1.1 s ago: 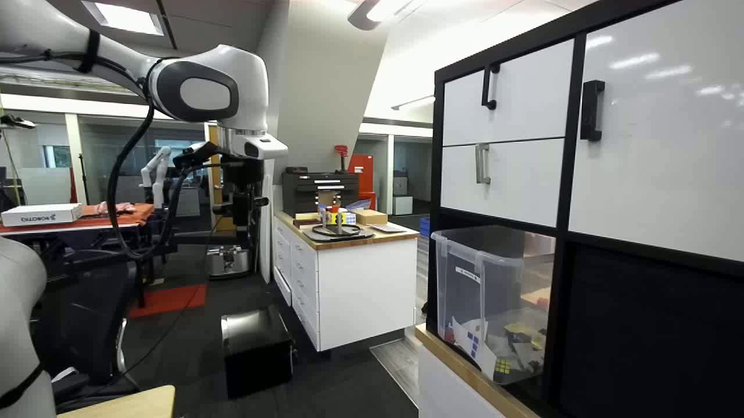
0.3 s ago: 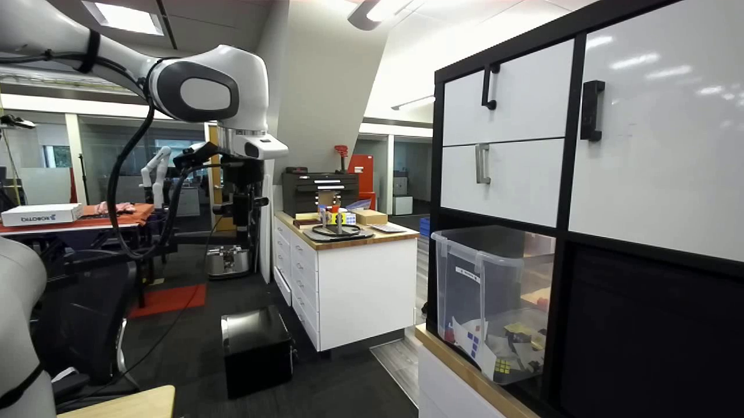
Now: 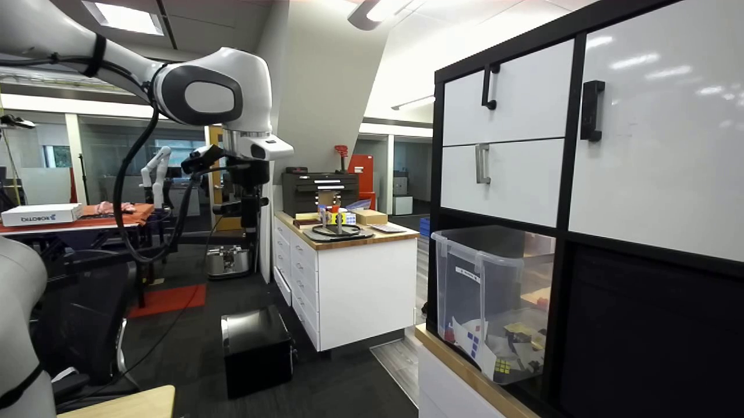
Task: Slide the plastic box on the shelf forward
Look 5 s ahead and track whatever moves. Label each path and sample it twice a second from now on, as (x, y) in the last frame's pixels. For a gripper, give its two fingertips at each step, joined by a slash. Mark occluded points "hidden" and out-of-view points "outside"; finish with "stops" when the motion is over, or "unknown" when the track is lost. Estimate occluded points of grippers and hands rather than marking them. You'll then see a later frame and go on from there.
gripper: (254, 240)/(255, 224) (293, 255)/(287, 241) (347, 257)/(331, 246) (388, 252)/(367, 244) (392, 251)/(370, 242) (391, 254)/(370, 246) (402, 254)/(376, 248) (417, 254)/(386, 252) (443, 244)/(410, 247) (464, 235)/(429, 243) (479, 243)/(443, 255)

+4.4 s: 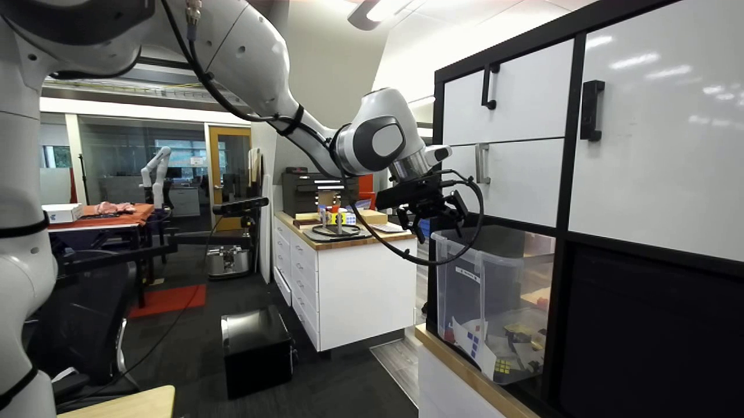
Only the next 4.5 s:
clear plastic storage box: (498, 302) (498, 302) (498, 302) (497, 302) (497, 302) (490, 305) (480, 309) (475, 311) stops
gripper: (460, 235)/(425, 241) (477, 241)/(441, 253) (478, 251)/(449, 261) (474, 251)/(462, 256) (472, 252)/(463, 255) (458, 255)/(450, 259) (438, 259)/(429, 263) (429, 257)/(413, 264) (434, 240)/(400, 256) (422, 239)/(382, 246)

